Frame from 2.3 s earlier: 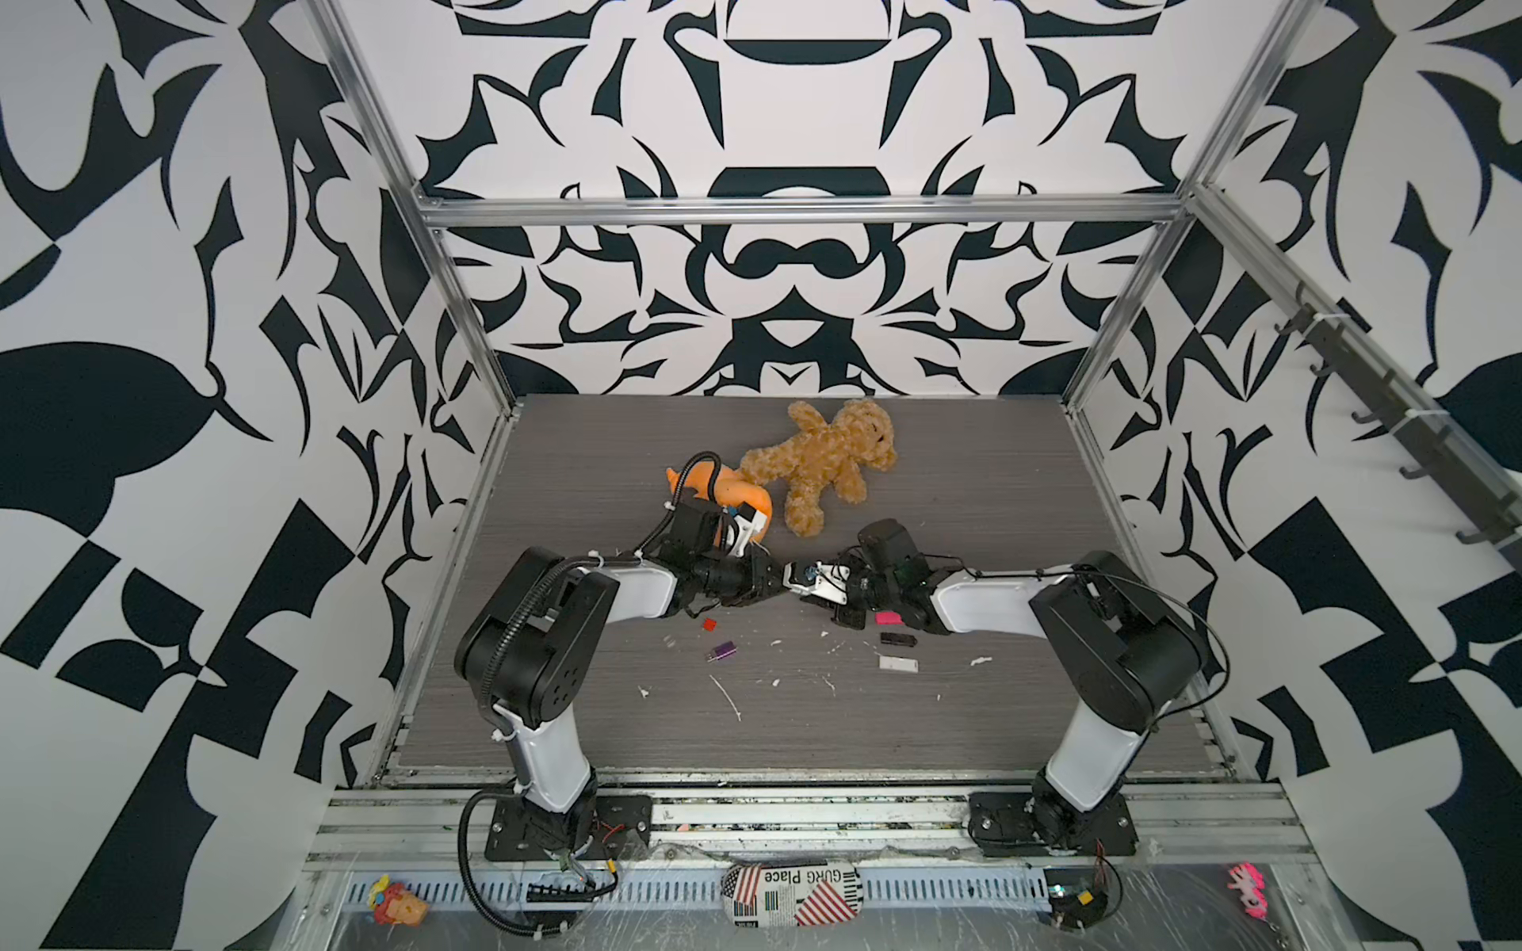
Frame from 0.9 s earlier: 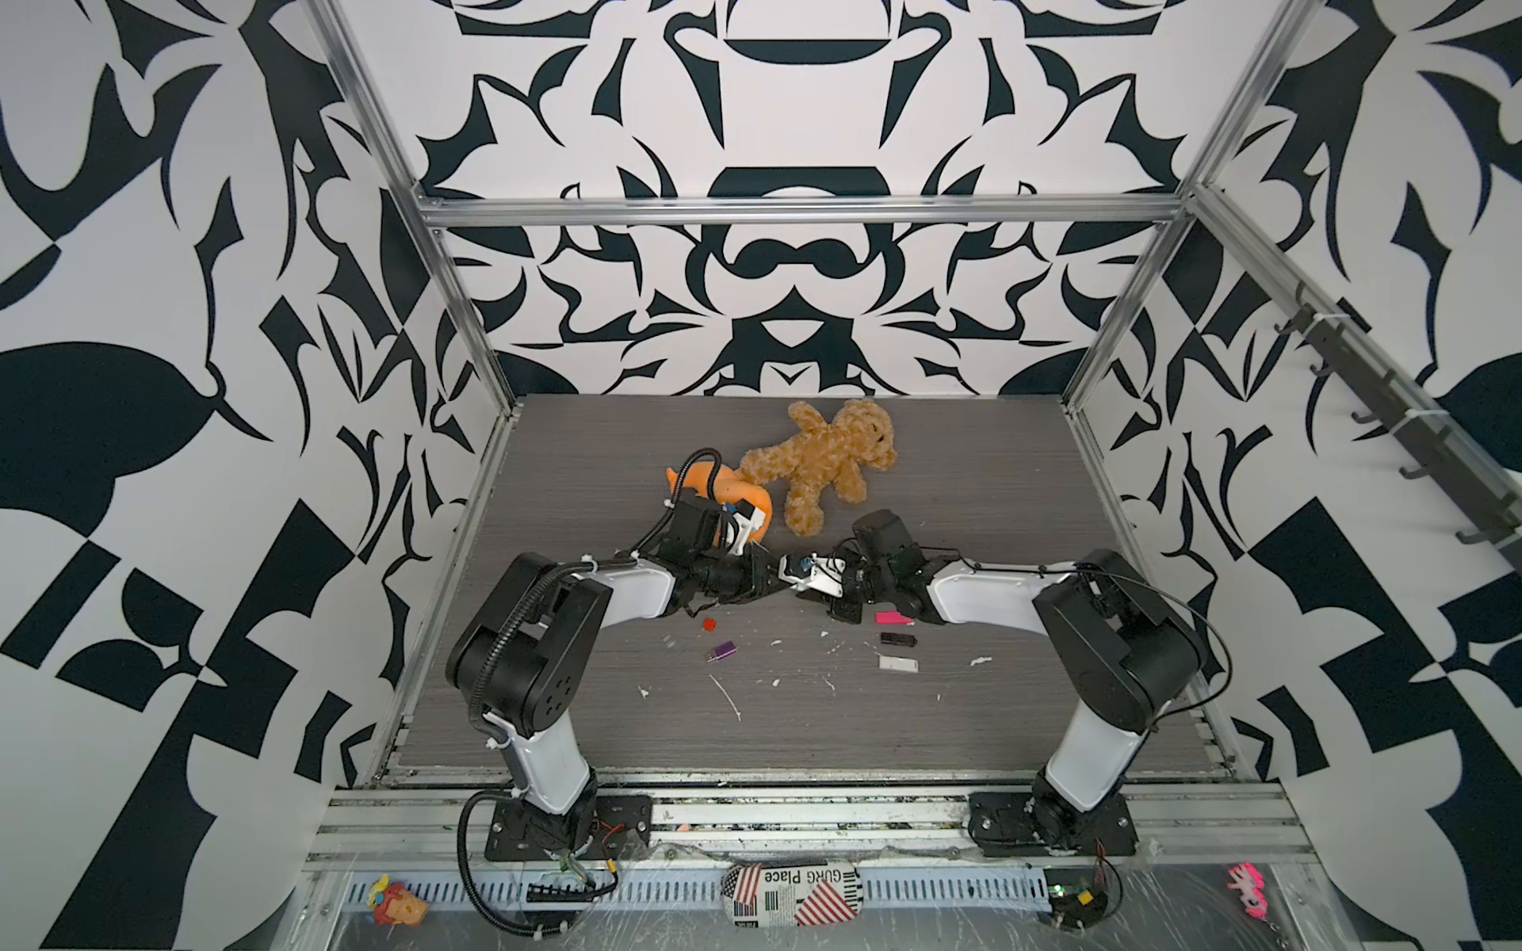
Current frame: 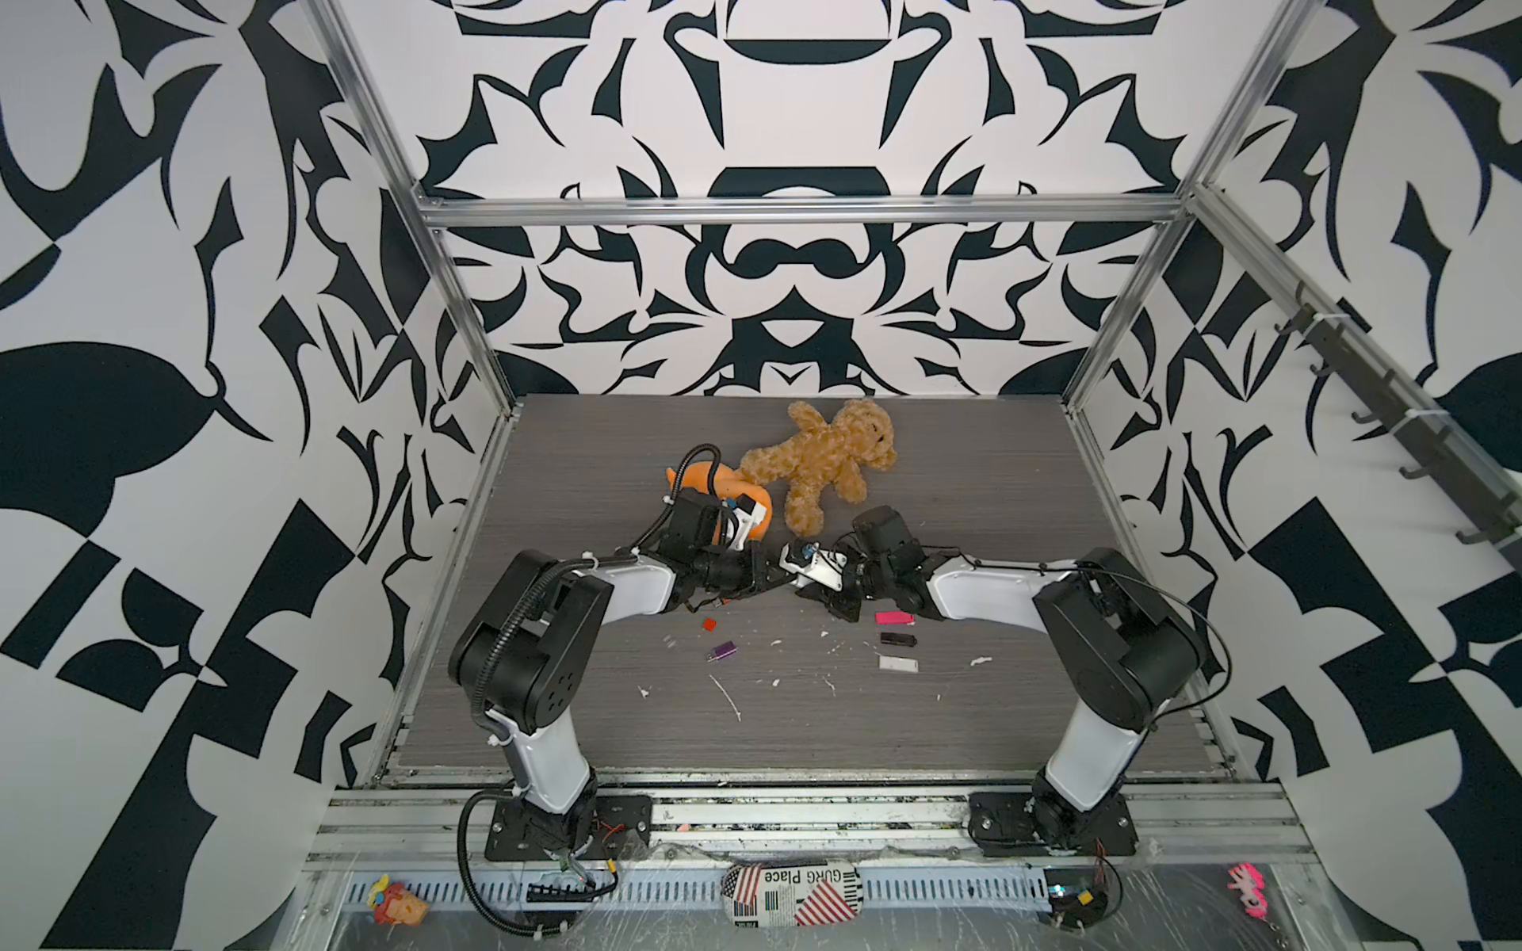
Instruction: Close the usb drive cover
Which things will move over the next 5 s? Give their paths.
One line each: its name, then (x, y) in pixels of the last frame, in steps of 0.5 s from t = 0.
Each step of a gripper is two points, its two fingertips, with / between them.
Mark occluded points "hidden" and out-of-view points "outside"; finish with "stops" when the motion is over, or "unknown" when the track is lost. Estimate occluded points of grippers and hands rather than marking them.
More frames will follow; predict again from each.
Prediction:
white usb drive: (797, 582) (799, 582) (797, 579) (808, 580) (825, 571) (862, 569) (894, 585) stops
robot's left gripper: (796, 581)/(799, 580) (798, 583)/(801, 582) (798, 577)/(801, 576) (809, 581)/(811, 580) (814, 576)/(829, 570) (796, 565)/(828, 560) (767, 555)/(807, 555) (757, 563)/(798, 563) stops
robot's right gripper: (798, 590)/(800, 580) (797, 590)/(798, 581) (791, 585)/(794, 576) (807, 588)/(808, 578) (821, 575)/(821, 564) (857, 570)/(857, 560) (891, 587)/(890, 577) stops

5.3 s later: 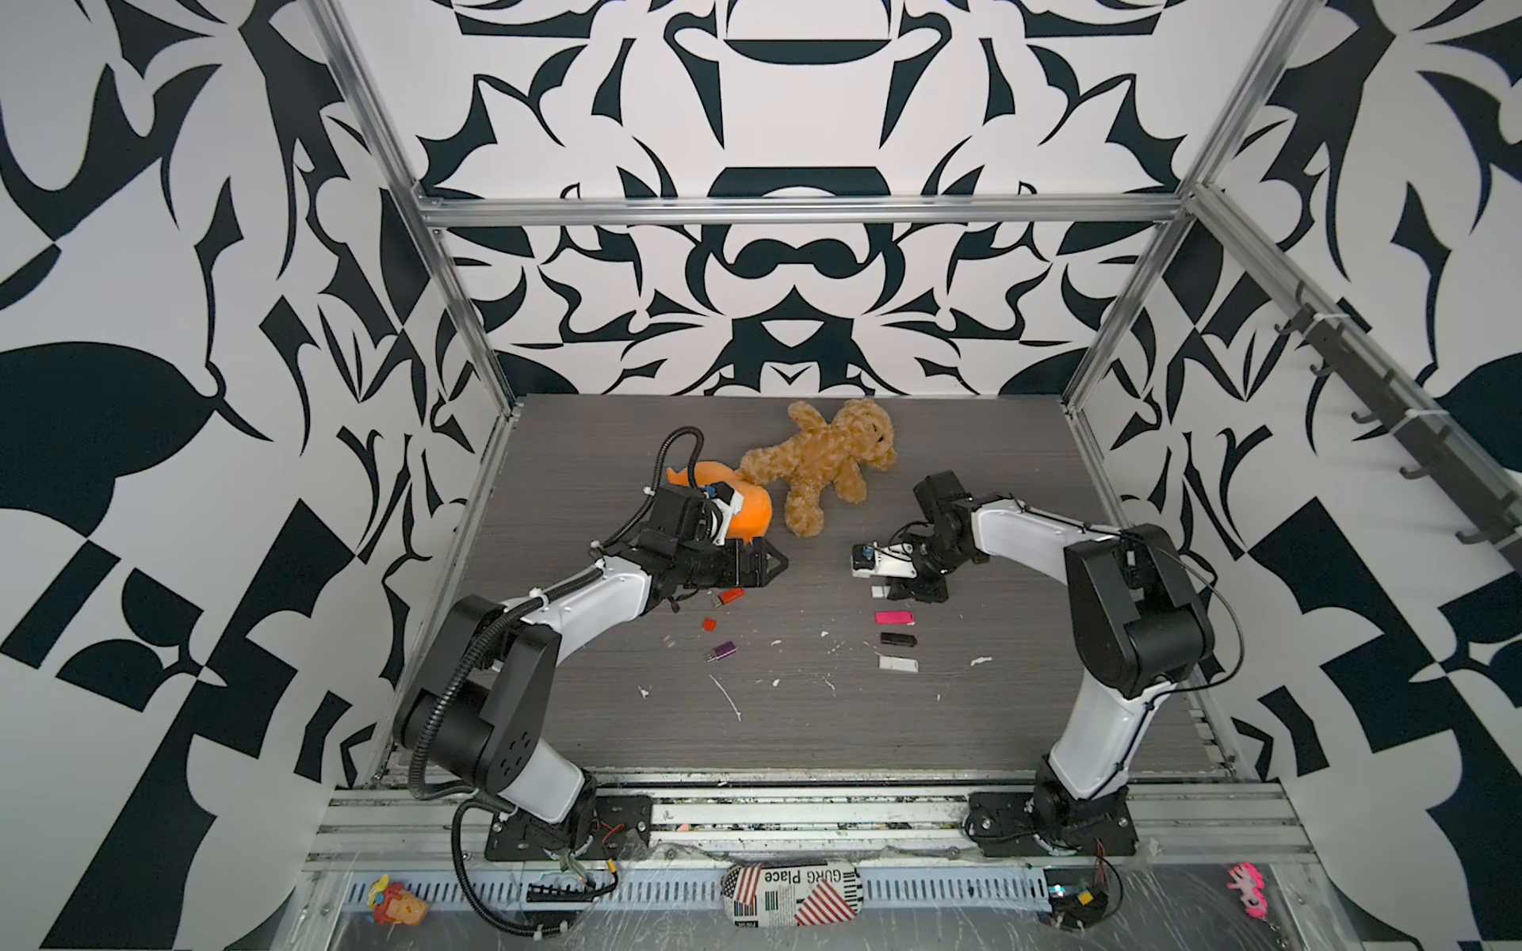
red usb cap: (709, 625) (709, 625) (709, 625) (709, 625) (709, 625) (709, 625) (709, 625) (709, 625) (711, 621) (718, 604) (719, 591)
robot's left gripper: (745, 569)/(787, 566) (712, 561)/(755, 555) (659, 580)/(701, 562) (656, 602)/(695, 582) (645, 591)/(681, 566) (648, 598)/(683, 573) (646, 597)/(682, 571) (649, 597)/(683, 572) (653, 596)/(685, 572) (675, 594)/(695, 575) (706, 594)/(718, 580)
robot's right gripper: (890, 596)/(888, 582) (875, 566)/(875, 549) (771, 626)/(768, 607) (740, 608)/(735, 590) (726, 621)/(717, 604) (717, 623)/(708, 606) (712, 630)/(703, 614) (712, 632)/(705, 619) (712, 630)/(708, 622) (728, 596)/(726, 588) (730, 587)/(729, 579)

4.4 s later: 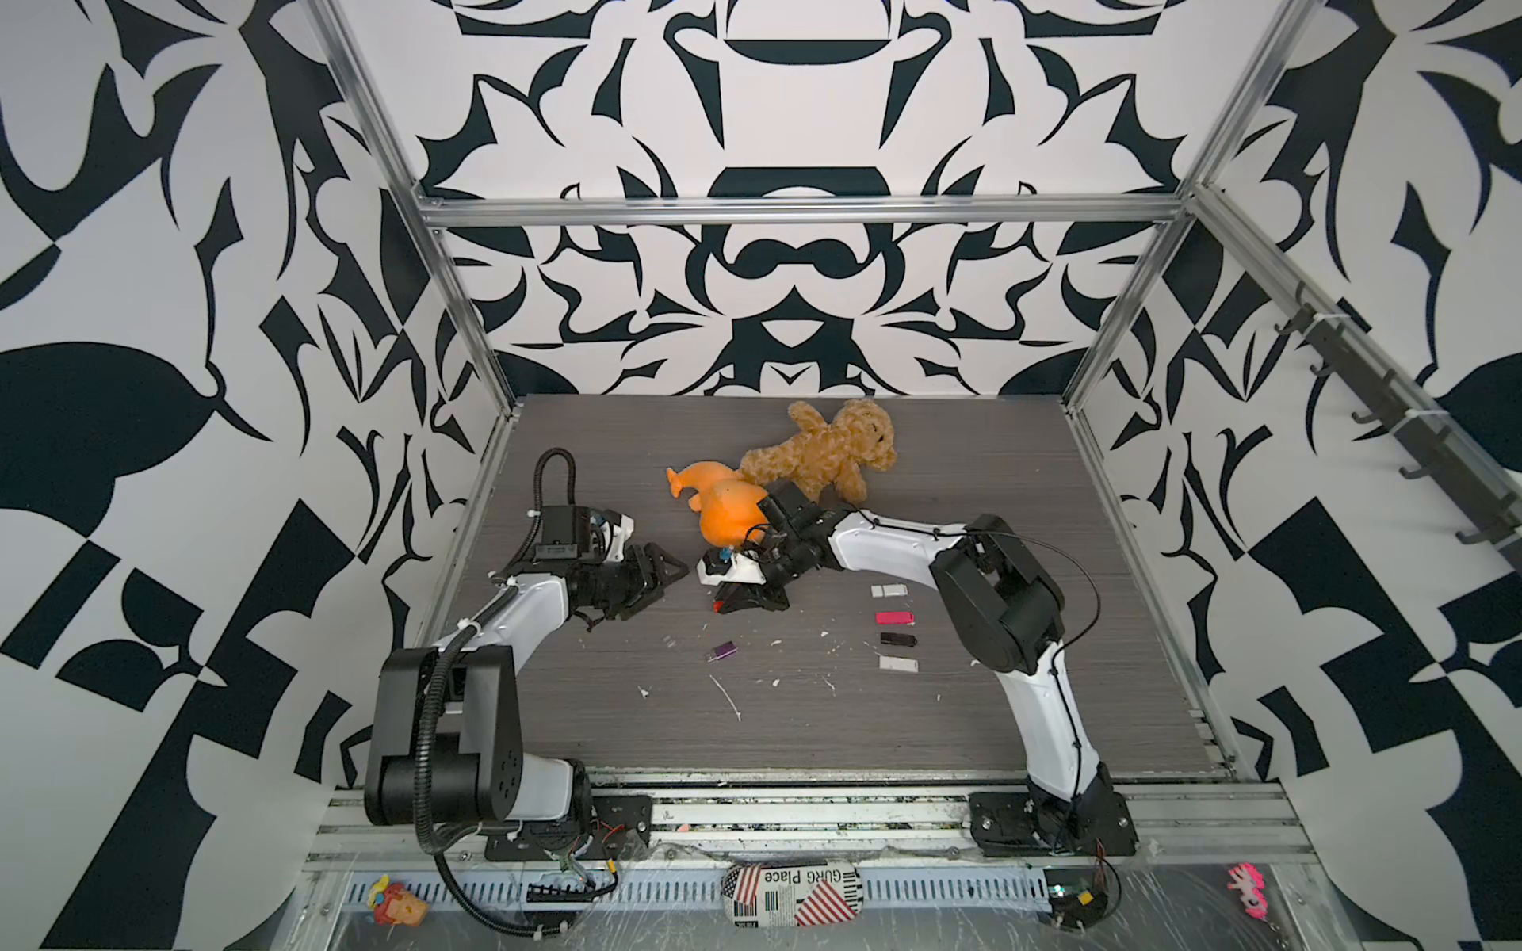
red usb cap: (718, 606) (719, 593) (720, 580) (721, 574) (720, 572) (714, 575) (698, 574) stops
robot's left gripper: (668, 593)/(690, 573) (702, 595)/(716, 581) (716, 592)/(725, 581) (722, 583)/(727, 576) (726, 577)/(728, 575) (718, 584)/(720, 582) (698, 581)/(699, 579) stops
robot's right gripper: (724, 605)/(722, 597) (732, 588)/(731, 581) (727, 583)/(726, 575) (727, 578)/(726, 570) (727, 576)/(726, 568) (750, 573)/(749, 553) (735, 602)/(728, 581) stops

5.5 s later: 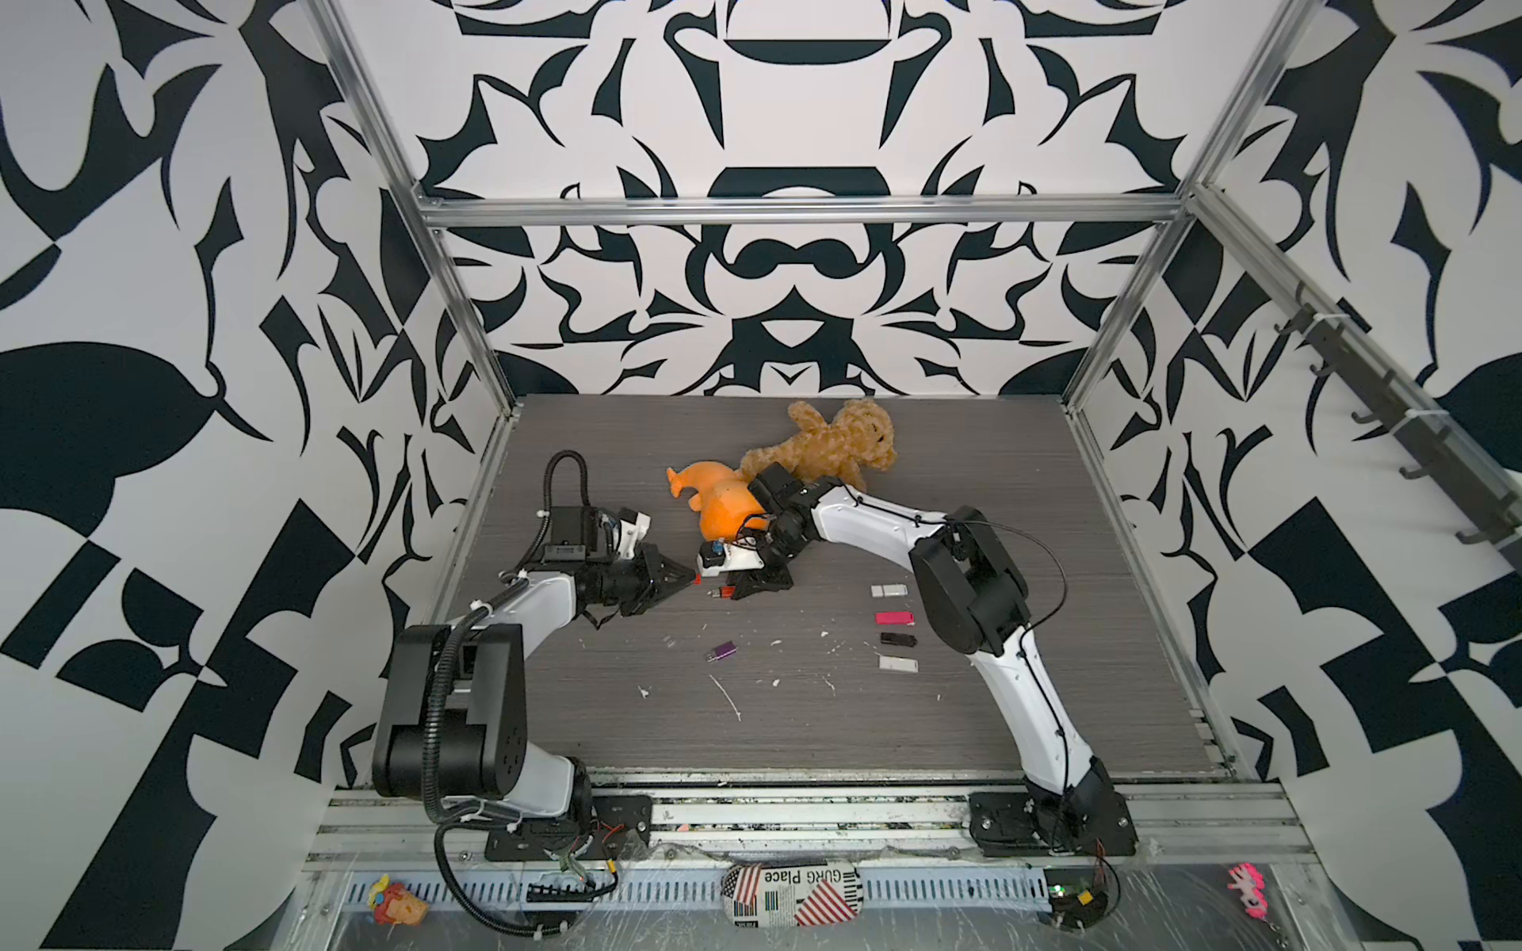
red usb drive: (730, 590) (747, 597) (760, 580) (772, 562) (770, 559) (768, 563) stops
red usb cap: (690, 575) (697, 573) (726, 567) (752, 561) (754, 561) (749, 556) (749, 556) (753, 560) stops
robot's left gripper: (694, 580)/(696, 578) (700, 578)/(702, 576) (740, 570)/(741, 568) (751, 568)/(753, 566) (750, 566)/(752, 564) (749, 561)/(751, 559) (752, 562)/(753, 561) (753, 564)/(755, 563) (755, 566)/(757, 565) stops
robot's right gripper: (736, 595)/(732, 583) (753, 598)/(751, 590) (788, 585)/(789, 576) (780, 566)/(781, 558) (777, 562)/(779, 554) (777, 571)/(779, 562) stops

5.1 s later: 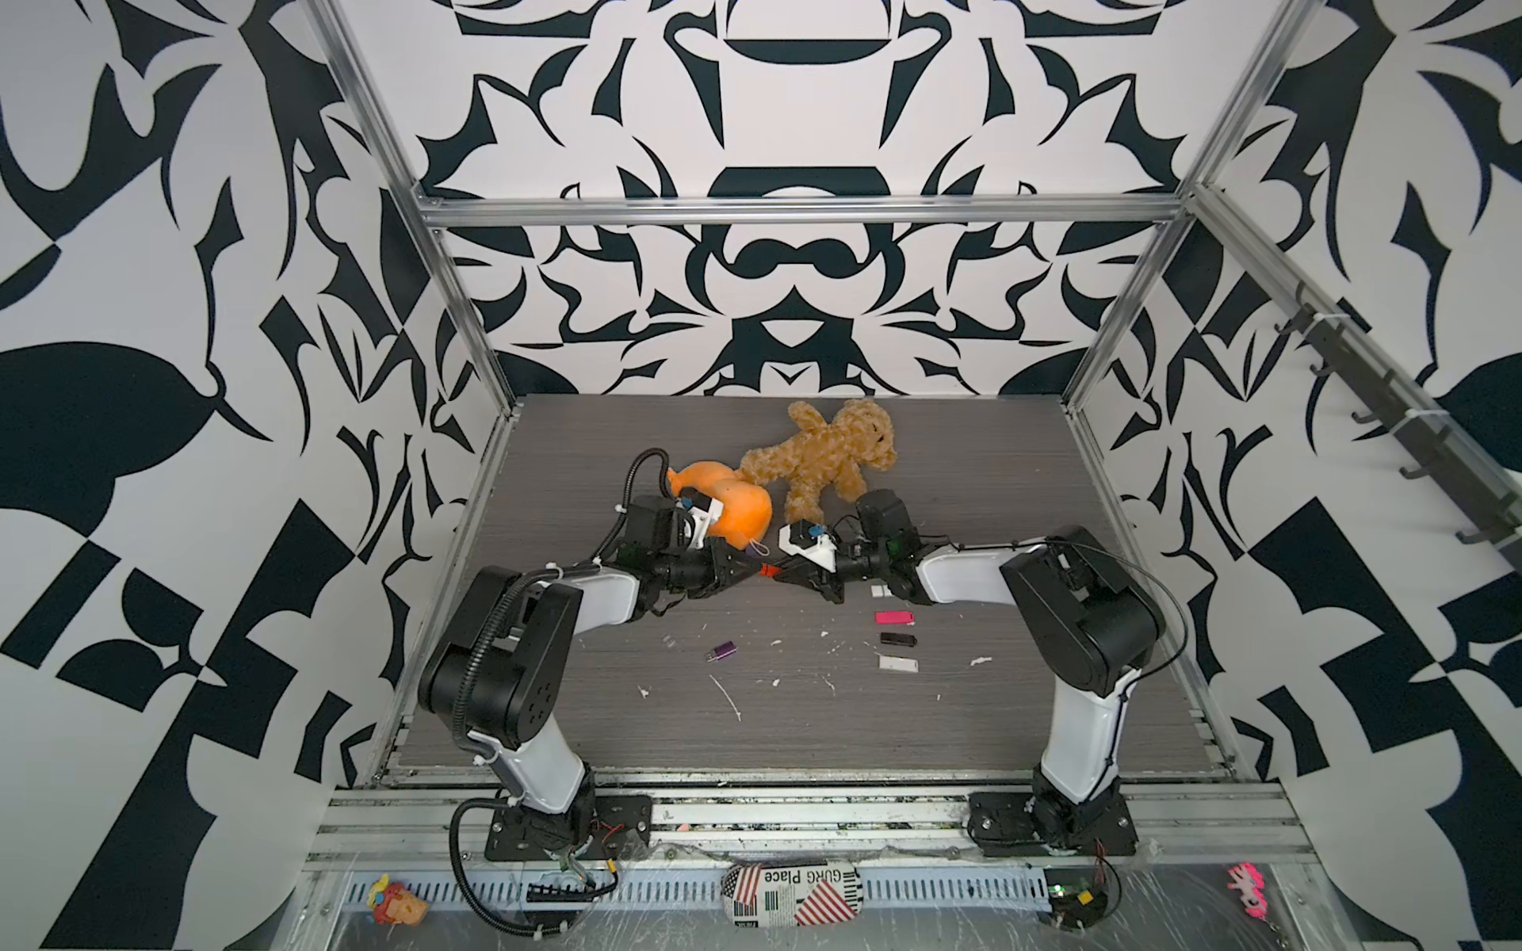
red usb drive: (770, 571) (782, 573) (792, 575) (790, 574) (804, 568) (845, 560) (875, 560) (880, 563) (882, 566) hidden hidden
red usb cap: (761, 568) (773, 568) (780, 571) (780, 569) (793, 564) (833, 558) (863, 558) (868, 563) (870, 566) hidden hidden
robot's left gripper: (763, 572)/(765, 570) (777, 574)/(779, 573) (777, 572)/(779, 571) (777, 572)/(779, 571) (768, 573)/(784, 565) (732, 562)/(769, 555) (719, 566)/(760, 561) (715, 568)/(757, 563) (713, 567)/(756, 562) (668, 561)/(715, 549) (600, 567)/(655, 551)
robot's right gripper: (775, 575)/(775, 567) (775, 583)/(776, 562) (792, 592)/(794, 569) (791, 581)/(792, 570) (797, 576)/(798, 566) (862, 558)/(862, 549) (885, 567)/(885, 559) (891, 565)/(890, 556) (895, 570)/(893, 552) (854, 545)/(854, 525) (721, 631)/(715, 611)

